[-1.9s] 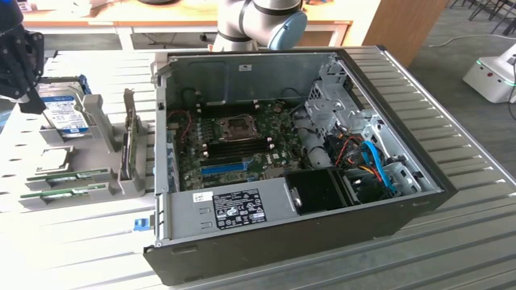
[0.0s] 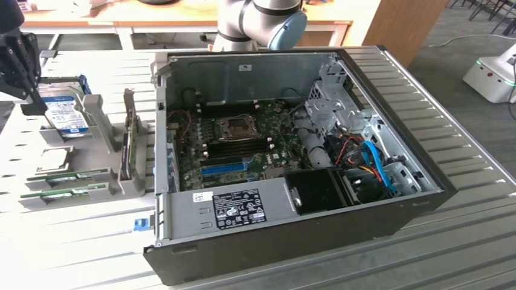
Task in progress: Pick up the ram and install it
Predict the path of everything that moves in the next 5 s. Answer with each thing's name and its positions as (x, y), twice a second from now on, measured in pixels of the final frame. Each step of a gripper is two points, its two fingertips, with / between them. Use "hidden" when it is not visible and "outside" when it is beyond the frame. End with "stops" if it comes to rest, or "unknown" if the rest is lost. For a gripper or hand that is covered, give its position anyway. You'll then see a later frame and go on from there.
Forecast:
black two-finger gripper: (33, 114)/(38, 111) (33, 114)/(38, 111) (33, 114)/(38, 111) (30, 111)/(38, 110) (26, 108)/(37, 109) (23, 106)/(37, 109) stops

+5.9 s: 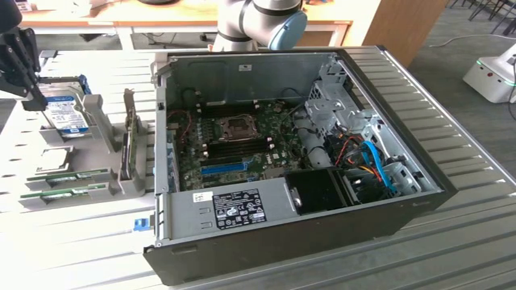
black two-finger gripper: (22, 106)/(36, 109) (21, 108)/(34, 111) (21, 109)/(34, 113) (22, 110)/(35, 114) (27, 117)/(39, 120) (31, 123)/(44, 126) (36, 129)/(49, 132) (39, 134)/(52, 137) (41, 138)/(54, 140) (43, 142)/(57, 144) (45, 146)/(59, 147)

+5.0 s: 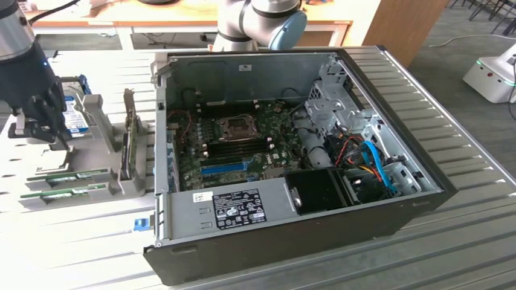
black two-finger gripper: (45, 146)/(59, 147) (48, 151)/(62, 152) (52, 155)/(64, 156) (54, 159)/(66, 159) (56, 161)/(67, 160) (57, 162)/(68, 161) (58, 164)/(69, 162) (57, 164)/(69, 163) (57, 166)/(68, 164) (56, 168)/(67, 166) (55, 171)/(66, 168)

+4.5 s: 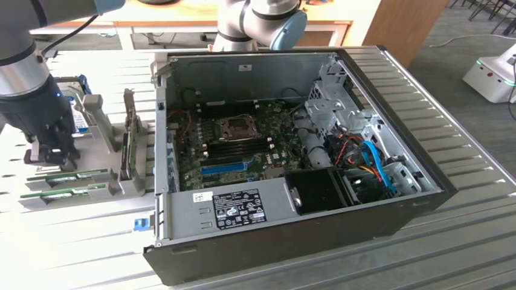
black two-finger gripper: (56, 168)/(67, 166) (55, 171)/(66, 168) (54, 174)/(65, 171) (53, 177)/(64, 173) (53, 180)/(64, 175) (53, 182)/(64, 177) (53, 184)/(64, 179) (53, 186)/(64, 181) (54, 188)/(64, 182) stops

